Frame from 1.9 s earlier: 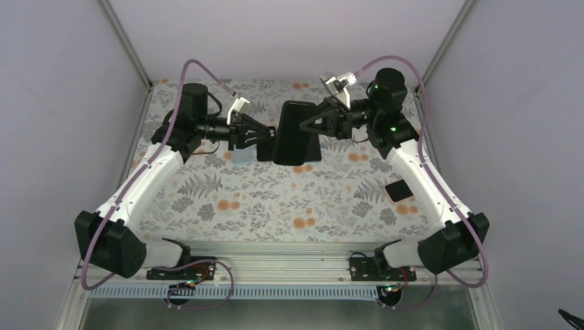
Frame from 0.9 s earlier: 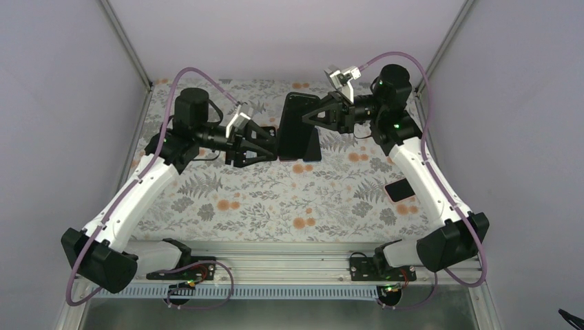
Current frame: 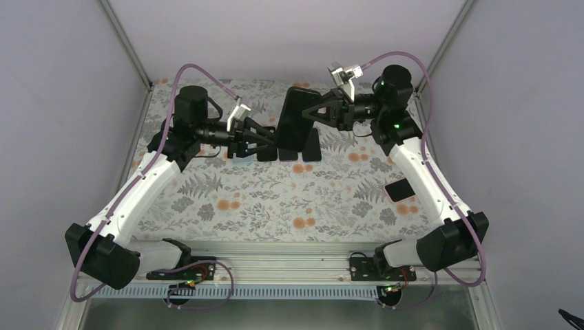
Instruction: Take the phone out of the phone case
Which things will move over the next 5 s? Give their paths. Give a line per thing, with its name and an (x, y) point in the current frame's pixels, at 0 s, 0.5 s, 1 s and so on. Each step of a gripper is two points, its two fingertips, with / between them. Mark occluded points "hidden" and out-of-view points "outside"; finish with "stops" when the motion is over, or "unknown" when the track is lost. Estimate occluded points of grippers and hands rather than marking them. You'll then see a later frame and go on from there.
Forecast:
black phone: (297, 119) (297, 118) (292, 125) (287, 133) (283, 137) (277, 132) (268, 121) (260, 114) (255, 112) stops
black phone case: (297, 119) (297, 118) (292, 125) (287, 133) (283, 137) (277, 132) (268, 121) (260, 114) (255, 112) stops
robot's left gripper: (273, 136)/(273, 143) (273, 133)/(274, 139) (275, 134)/(276, 141) (279, 140)/(279, 147) (279, 143)/(280, 148) (273, 143)/(273, 144) (264, 131)/(264, 131) (255, 120)/(256, 119) stops
robot's right gripper: (302, 114)/(301, 112) (301, 112)/(301, 111) (295, 119)/(295, 118) (289, 130)/(289, 129) (286, 133)/(285, 132) (278, 132)/(278, 131) (290, 123)/(292, 117) (273, 124)/(289, 104) (254, 135)/(270, 111) (252, 130)/(266, 109) (253, 125)/(262, 109)

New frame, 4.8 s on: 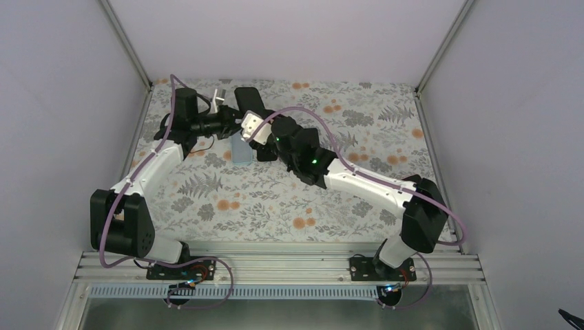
black phone: (253, 111) (253, 110) (252, 107) (253, 102) (267, 80) (298, 62) (313, 69) (316, 74) stops
black phone case: (253, 111) (253, 110) (252, 107) (247, 108) (240, 111) (235, 121) (211, 134) (211, 148) (217, 148) (220, 147) (222, 147)
robot's left gripper: (252, 119)/(253, 118) (252, 119)/(253, 118) (252, 116)/(252, 114) (249, 119)/(250, 118) (244, 127)/(245, 126) (239, 127)/(240, 127) (206, 141)/(208, 140) (208, 158)/(209, 157) (214, 157)/(216, 157) (218, 154)/(220, 154) (211, 151)/(222, 149)
robot's right gripper: (252, 128)/(264, 109) (254, 125)/(260, 112) (257, 116)/(258, 114) (257, 116)/(258, 115) (292, 78)/(293, 77) (315, 82)/(316, 81) (329, 88)/(331, 87) (330, 93)/(331, 92) stops

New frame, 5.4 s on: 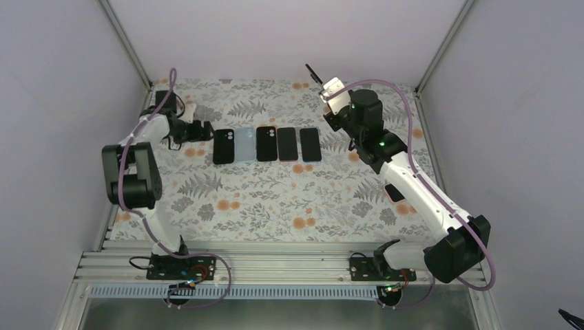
black phone: (317, 77) (306, 62) (290, 70) (273, 85) (258, 99) (254, 101) (250, 104) (247, 106) (253, 115) (262, 126) (269, 134)
robot's left gripper: (194, 137)/(216, 135) (193, 73)/(213, 75) (214, 72)/(221, 73) (233, 95)/(235, 90) (235, 101)/(238, 94) (241, 101)/(241, 98) (239, 101)/(239, 100) (237, 99)/(237, 99) (247, 110)/(248, 111) (257, 121)/(257, 122) (264, 128)/(264, 129)
robot's right gripper: (330, 94)/(332, 94) (317, 76)/(319, 74) (298, 88)/(298, 87) (277, 108)/(277, 107) (266, 117)/(266, 116) (259, 122)/(259, 121) (261, 130)/(262, 120) (258, 143)/(268, 113) (274, 137)/(291, 105) (280, 141)/(288, 125) (277, 137)/(280, 131)

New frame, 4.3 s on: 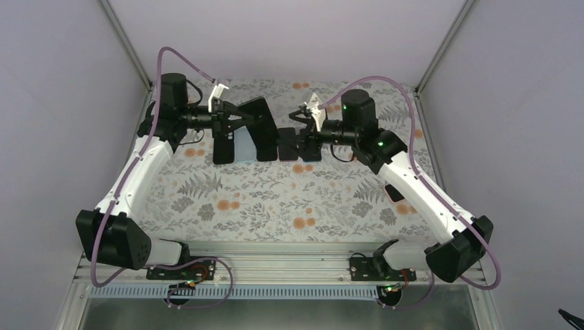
black phone: (259, 122) (266, 130) (273, 137) (288, 128) (329, 128) (333, 133) (337, 138) (335, 140) (333, 140) stops
robot's left gripper: (253, 117)/(253, 118) (260, 125)/(260, 126) (266, 129)/(266, 131) (265, 112)/(268, 132) (263, 105)/(269, 126) (263, 105)/(269, 125) (263, 105)/(270, 125) (264, 107)/(271, 126) stops
robot's right gripper: (278, 141)/(290, 117) (277, 139)/(282, 128) (277, 137)/(278, 136) (293, 128)/(293, 128) (333, 127)/(334, 127) (344, 132)/(345, 132) (341, 136)/(341, 137) (339, 139)/(339, 140) (337, 139)/(337, 139) stops

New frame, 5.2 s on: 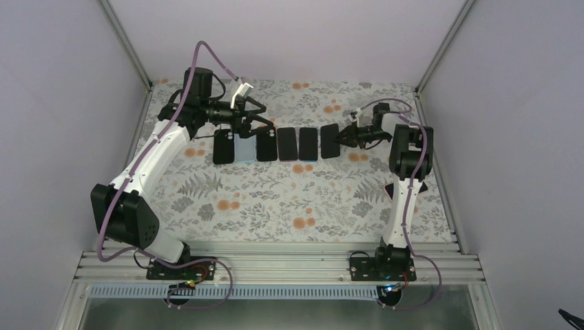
phone in pink case: (406, 188) (406, 188) (406, 188) (406, 188) (406, 188) (406, 187) (402, 186) (399, 184) (396, 183) stops
robot's right gripper: (334, 139)/(335, 141) (332, 137)/(338, 143) (336, 133)/(350, 140) (365, 131)/(386, 137) (395, 156)/(417, 171) (407, 166)/(428, 184) (406, 177)/(426, 197) (407, 169)/(426, 187) (377, 154)/(401, 163) (372, 168)/(397, 166) (380, 183)/(404, 179)

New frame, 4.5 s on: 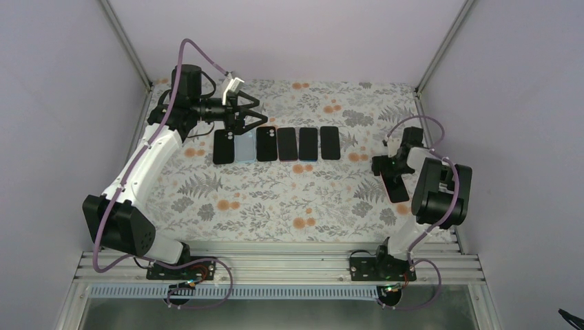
phone in pink case: (394, 184) (394, 185) (394, 187) (390, 186) (369, 176) (338, 169) (315, 170) (310, 166) (308, 163) (300, 165) (299, 164)
robot's left gripper: (259, 103)/(267, 119) (258, 103)/(266, 119) (258, 103)/(266, 119) (258, 113)/(267, 127) (259, 133)/(268, 140) (273, 149)/(280, 151) (289, 156)/(293, 157) (296, 161)/(297, 161) (294, 160)/(294, 160) (284, 160)/(284, 163) (278, 156)/(278, 159)
robot's right gripper: (373, 169)/(397, 167) (381, 183)/(404, 179) (384, 184)/(403, 180) (379, 185)/(397, 178) (357, 177)/(373, 166) (326, 173)/(340, 158) (306, 175)/(318, 157) (298, 171)/(311, 153) (294, 165)/(312, 138) (295, 158)/(308, 126) (296, 170)/(301, 144)

